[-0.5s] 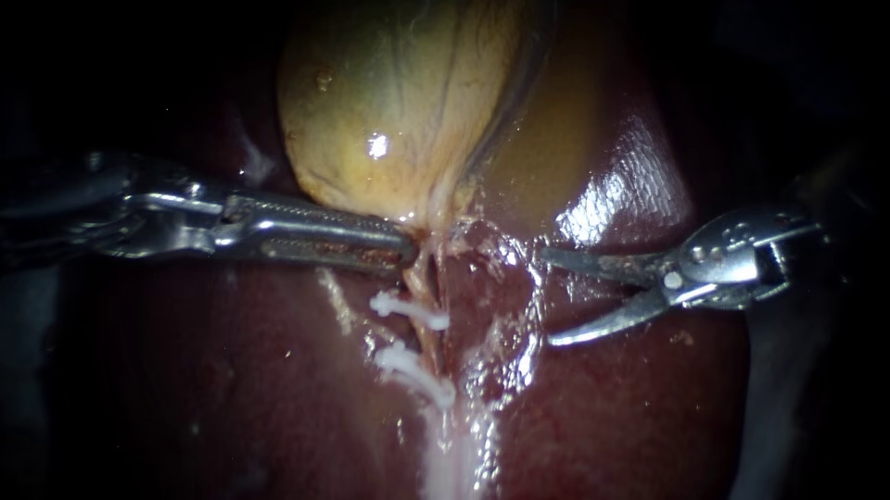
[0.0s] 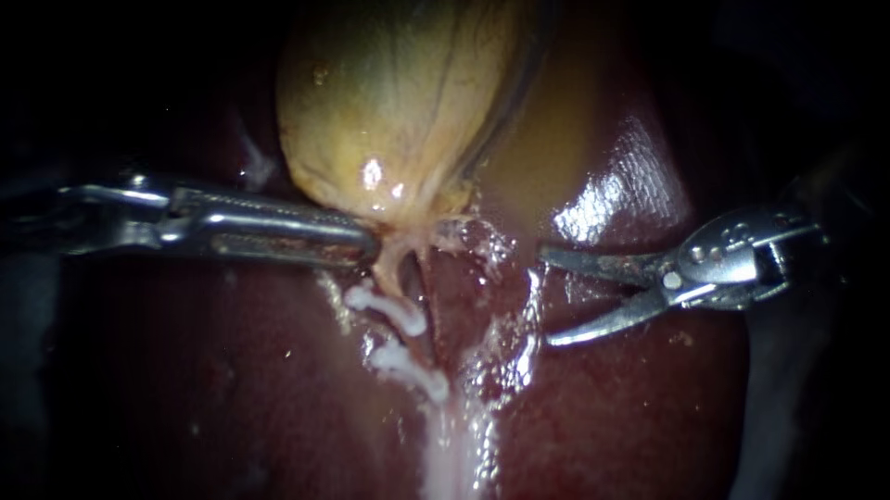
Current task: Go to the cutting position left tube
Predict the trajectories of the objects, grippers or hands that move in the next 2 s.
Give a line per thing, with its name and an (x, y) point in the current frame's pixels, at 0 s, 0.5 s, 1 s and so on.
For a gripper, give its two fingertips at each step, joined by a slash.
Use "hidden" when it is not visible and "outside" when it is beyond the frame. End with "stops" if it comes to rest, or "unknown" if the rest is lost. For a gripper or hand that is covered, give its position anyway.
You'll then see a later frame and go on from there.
left gripper: (380, 244)/(375, 260) (369, 242)/(364, 258) (358, 239)/(353, 256) (357, 240)/(352, 256) (364, 245)/(359, 260)
right gripper: (538, 253)/(547, 340) (492, 272)/(498, 359) (446, 292)/(450, 378) (408, 308)/(406, 390) (379, 313)/(367, 389)

